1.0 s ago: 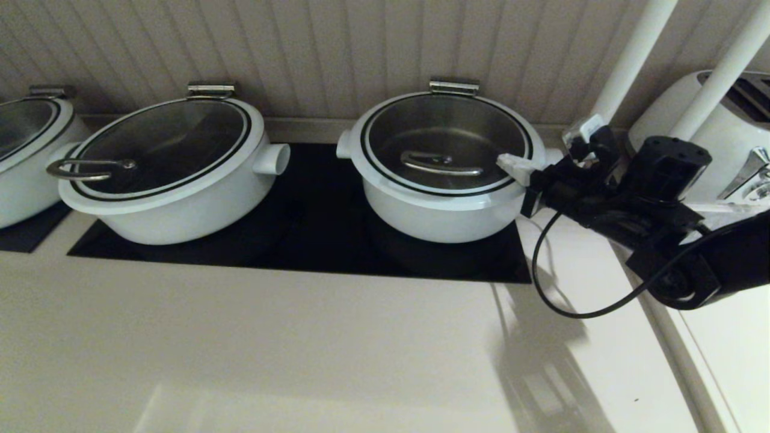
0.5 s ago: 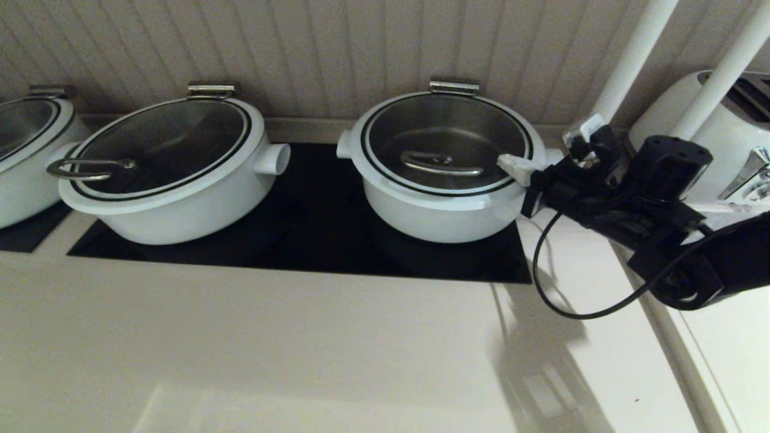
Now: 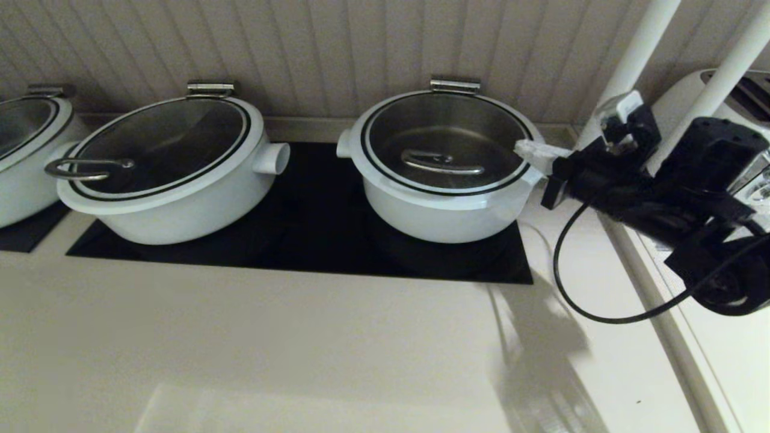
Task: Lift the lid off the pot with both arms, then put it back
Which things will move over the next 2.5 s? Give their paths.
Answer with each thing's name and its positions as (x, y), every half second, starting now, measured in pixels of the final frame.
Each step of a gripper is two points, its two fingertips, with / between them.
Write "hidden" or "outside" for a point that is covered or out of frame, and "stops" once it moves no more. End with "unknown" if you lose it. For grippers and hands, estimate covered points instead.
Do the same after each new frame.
robot's right gripper: (512, 146)/(513, 145) (554, 144)/(556, 143) (668, 211)/(670, 210) (763, 343)/(766, 341) outside outside

